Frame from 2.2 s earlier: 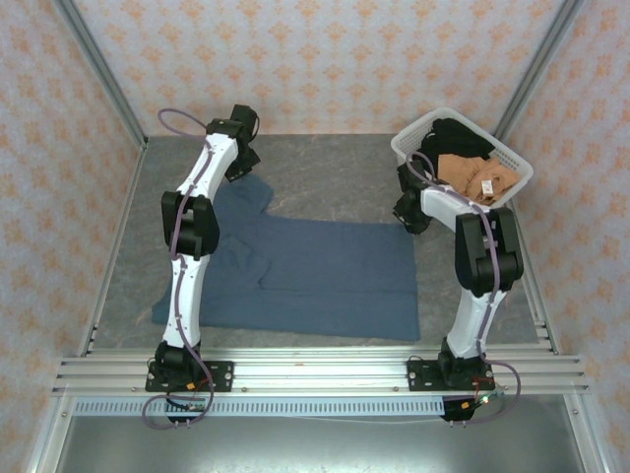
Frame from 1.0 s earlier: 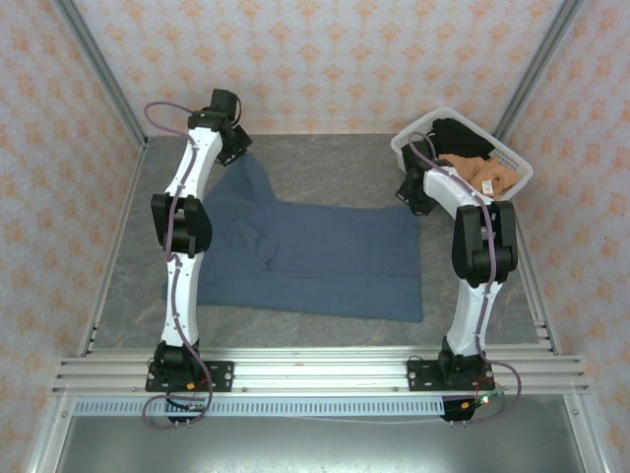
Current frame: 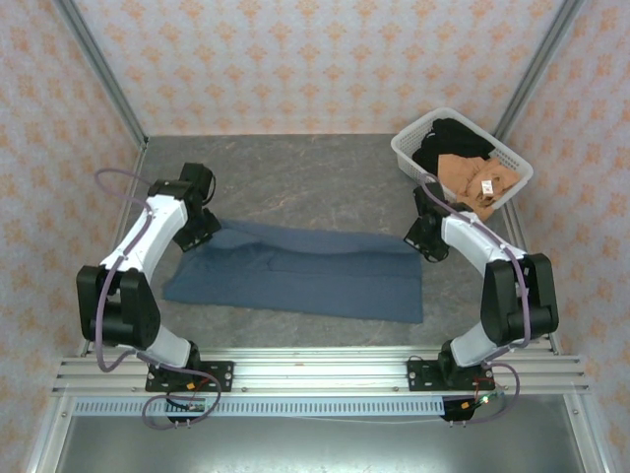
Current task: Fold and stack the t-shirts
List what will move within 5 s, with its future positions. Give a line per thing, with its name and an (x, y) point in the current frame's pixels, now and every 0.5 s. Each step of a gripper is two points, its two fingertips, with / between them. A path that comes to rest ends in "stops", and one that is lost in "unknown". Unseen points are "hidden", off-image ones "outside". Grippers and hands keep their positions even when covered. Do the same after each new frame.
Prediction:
blue t-shirt: (298, 273) (298, 275) (298, 278) (298, 279) (298, 279) (298, 279) (298, 279) (298, 279) (292, 280) (292, 280) (309, 259)
robot's left gripper: (200, 241)/(200, 241) (193, 256)/(193, 256) (196, 271)/(196, 271) (198, 277)/(198, 277) (200, 283)/(200, 283) (206, 294)/(206, 294) (207, 283)/(207, 283) (199, 277)/(199, 277) (178, 284)/(190, 277) (175, 270)/(187, 260) (214, 283)/(218, 279)
robot's right gripper: (423, 247)/(423, 247) (425, 254)/(425, 254) (425, 271)/(426, 272) (425, 266)/(431, 270) (412, 274)/(417, 278) (411, 273)/(417, 277) (403, 264)/(411, 269) (403, 264)/(411, 269) (403, 265)/(411, 269) (405, 262)/(413, 267) (398, 266)/(404, 270)

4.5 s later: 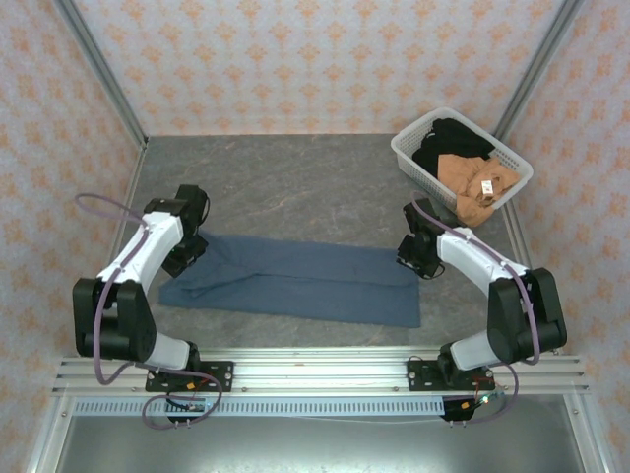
blue t-shirt: (292, 280) (309, 259) (325, 239) (329, 226) (329, 228) (330, 229) (330, 229) (330, 229) (330, 229) (329, 229) (324, 229)
robot's left gripper: (175, 270)/(187, 260) (214, 283)/(218, 279) (252, 203)/(255, 201) (300, 162)/(304, 156) (286, 159)/(296, 147) (280, 301)/(294, 293) (300, 317)/(313, 312) (311, 314)/(311, 314) (310, 315)/(310, 315) (306, 315)/(306, 315) (295, 319)/(295, 319)
robot's right gripper: (405, 262)/(413, 267) (398, 267)/(404, 270) (405, 274)/(410, 278) (353, 292)/(359, 299) (375, 249)/(384, 262) (386, 269)/(399, 278) (385, 287)/(398, 295) (383, 293)/(397, 300) (377, 301)/(392, 307) (377, 303)/(390, 308) (374, 307)/(374, 307)

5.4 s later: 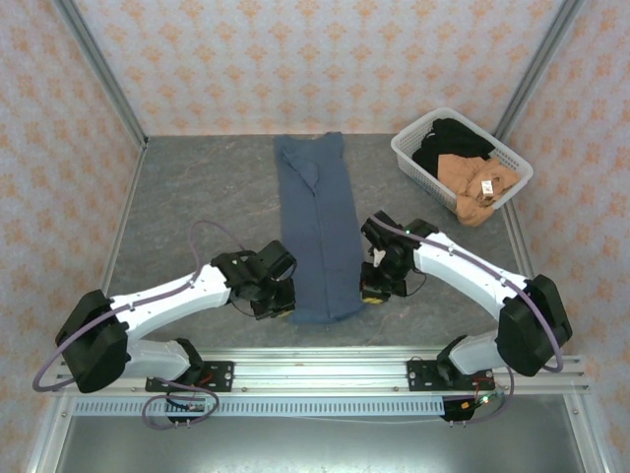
blue t-shirt: (321, 229) (318, 205) (318, 198) (319, 196) (319, 196) (318, 195) (321, 200) (327, 219) (333, 237) (338, 238) (335, 227)
robot's left gripper: (290, 309)/(290, 309) (287, 251)/(287, 251) (284, 214)/(284, 214) (279, 211)/(289, 203) (281, 257)/(294, 242) (288, 266)/(294, 257) (295, 250)/(295, 250) (286, 274)/(286, 274) (289, 249)/(289, 249) (305, 212)/(305, 212) (291, 195)/(304, 182)
robot's right gripper: (368, 300)/(368, 300) (361, 243)/(361, 243) (353, 199)/(353, 199) (343, 186)/(358, 192) (360, 222)/(377, 231) (353, 235)/(363, 243) (359, 247)/(359, 247) (363, 288)/(363, 288) (367, 281)/(367, 281) (374, 230)/(374, 230) (367, 169)/(377, 182)

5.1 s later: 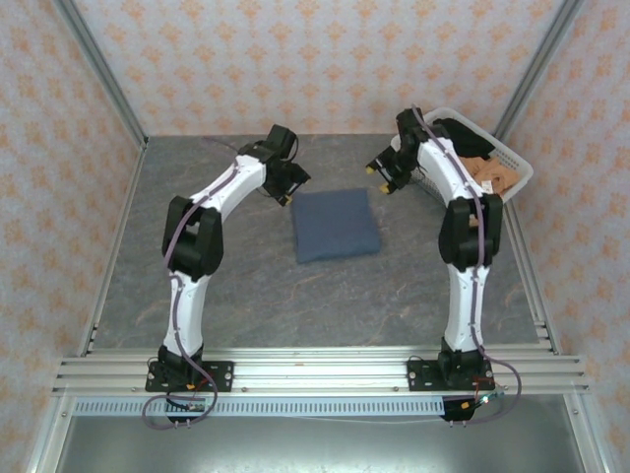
blue t-shirt: (335, 225) (335, 225) (292, 209) (249, 192) (206, 176) (196, 156) stops
robot's left gripper: (290, 197)/(304, 184) (325, 268)/(335, 249) (340, 254)/(341, 246) (281, 223)/(281, 222) (205, 200)/(205, 199) (193, 179)/(195, 176) (167, 179)/(185, 150) (147, 221)/(175, 192) (166, 244)/(201, 232) (173, 224)/(207, 215) (184, 224)/(218, 217)
robot's right gripper: (370, 174)/(380, 187) (384, 220)/(392, 234) (384, 223)/(392, 237) (385, 221)/(393, 235) (376, 193)/(383, 206) (364, 185)/(371, 199) (366, 159)/(383, 182) (421, 173)/(448, 197) (439, 227)/(472, 241) (435, 213)/(468, 225) (435, 215)/(467, 227)

